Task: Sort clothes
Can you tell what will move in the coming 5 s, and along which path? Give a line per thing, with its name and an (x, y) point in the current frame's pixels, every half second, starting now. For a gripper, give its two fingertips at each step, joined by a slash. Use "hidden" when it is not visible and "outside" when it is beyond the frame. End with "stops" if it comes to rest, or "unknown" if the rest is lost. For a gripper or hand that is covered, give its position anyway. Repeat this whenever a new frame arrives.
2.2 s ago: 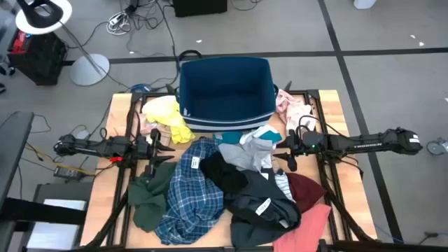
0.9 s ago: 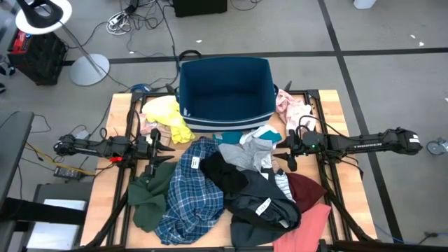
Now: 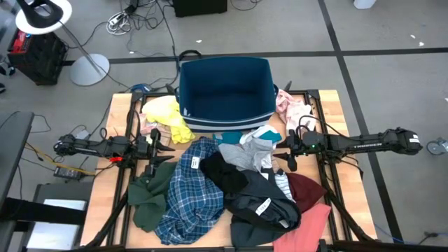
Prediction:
robot's right gripper: (273, 155)/(273, 148) (273, 155)/(273, 148) (273, 155)/(273, 148) (273, 155)/(273, 148) (273, 155)/(273, 147) (272, 154)/(272, 146) (270, 149)/(270, 142) (270, 149)/(270, 141) (273, 144)/(274, 137) (295, 132)/(298, 126) (306, 135)/(309, 129)

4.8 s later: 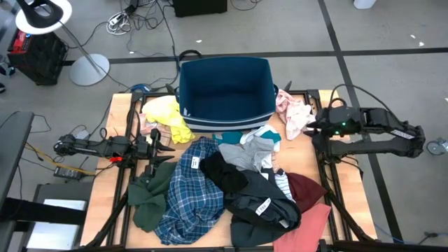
robot's left gripper: (175, 151)/(174, 157) (175, 151)/(174, 157) (175, 151)/(174, 157) (174, 144)/(174, 149) (163, 136)/(163, 141) (152, 132)/(152, 138) (154, 133)/(155, 139) (163, 135)/(163, 141) (173, 133)/(174, 139) stops
robot's right gripper: (303, 133)/(306, 127) (306, 136)/(309, 130) (306, 136)/(309, 130) (305, 135)/(308, 129) (304, 135)/(307, 129) (303, 133)/(307, 128) (301, 129)/(308, 127) (294, 124)/(300, 122) (290, 126)/(296, 124) (287, 130)/(289, 129) (299, 127)/(299, 126)

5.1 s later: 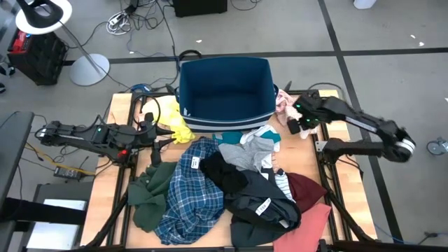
pale pinkish-white garment: (300, 118) (287, 101) (273, 85) (259, 68) (239, 90) (223, 107) stops
robot's right gripper: (303, 125)/(303, 125) (312, 105)/(312, 105) (301, 62)/(301, 62) (255, 49)/(255, 49) (234, 63)/(234, 62) (236, 81)/(240, 76) (273, 71)/(280, 66) (292, 91)/(300, 89) (286, 105)/(294, 103) (280, 111)/(288, 109) (285, 107)/(286, 107)

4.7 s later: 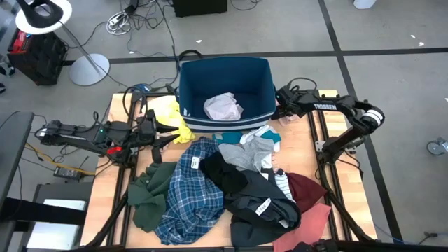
light pink garment: (287, 109) (290, 95) (292, 82) (278, 74) (242, 80) (235, 99) (238, 110) stops
robot's left gripper: (179, 128)/(180, 134) (178, 124)/(179, 130) (175, 125)/(177, 131) (164, 119)/(166, 125) (160, 119)/(163, 124) (161, 120)/(163, 126) (170, 131)/(172, 137) (169, 127)/(171, 132) (169, 123)/(172, 127) (178, 124)/(180, 129) (175, 127)/(175, 128)
robot's right gripper: (281, 112)/(286, 110) (292, 99)/(292, 99) (307, 71)/(307, 71) (284, 53)/(284, 53) (241, 58)/(242, 58) (234, 79)/(237, 75) (252, 85)/(257, 77) (284, 97)/(291, 91) (287, 123)/(292, 119) (284, 123)/(288, 119) (284, 124)/(288, 119)

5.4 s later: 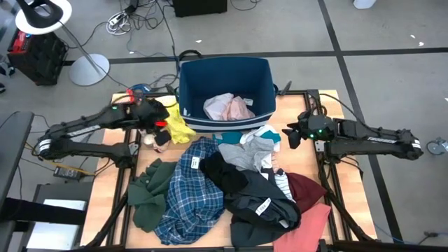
yellow shirt: (170, 118) (167, 114) (174, 96) (191, 78) (201, 92) (191, 110) stops
robot's left gripper: (167, 122)/(167, 122) (155, 102)/(155, 102) (159, 58)/(159, 58) (202, 11)/(202, 11) (220, 64)/(220, 64) (215, 82)/(216, 85) (191, 74)/(193, 79) (169, 84)/(171, 89) (163, 104)/(166, 107) (164, 106)/(166, 108) (173, 110)/(175, 112)
robot's right gripper: (282, 131)/(287, 126) (272, 146)/(274, 140) stops

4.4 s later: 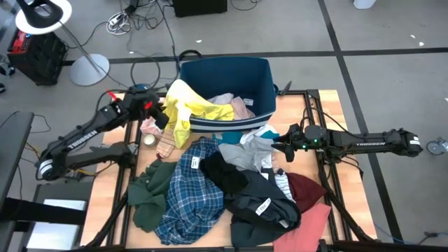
yellow shirt: (190, 111) (190, 111) (190, 111) (194, 103) (198, 95) (202, 87) (205, 90) (209, 93) (214, 99) (219, 102) (220, 102)
robot's left gripper: (164, 105)/(166, 107) (171, 108)/(173, 110) (178, 110)/(178, 110) (177, 91)/(177, 91) (193, 68)/(193, 68) (226, 44)/(226, 44) (242, 30)/(242, 30) (232, 51)/(232, 51) (216, 82)/(216, 83) (212, 91)/(214, 94) (200, 79)/(203, 83)

